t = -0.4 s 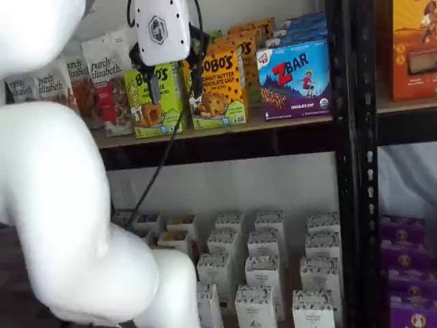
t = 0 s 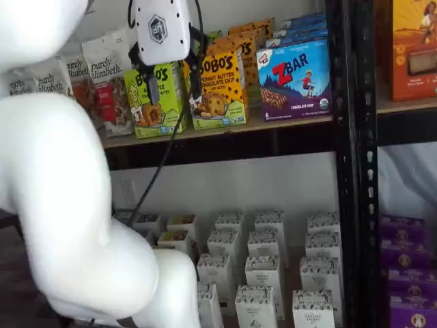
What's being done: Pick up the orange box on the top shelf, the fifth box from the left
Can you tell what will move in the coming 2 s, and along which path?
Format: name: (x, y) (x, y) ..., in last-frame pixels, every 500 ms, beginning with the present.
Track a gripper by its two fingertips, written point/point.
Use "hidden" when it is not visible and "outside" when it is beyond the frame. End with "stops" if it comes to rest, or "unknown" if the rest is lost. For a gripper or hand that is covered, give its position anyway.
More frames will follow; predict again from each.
gripper: (158, 100)/(197, 95) (165, 98)/(203, 91) (171, 89)/(206, 81) (175, 79)/(207, 71) (180, 64)/(211, 55)

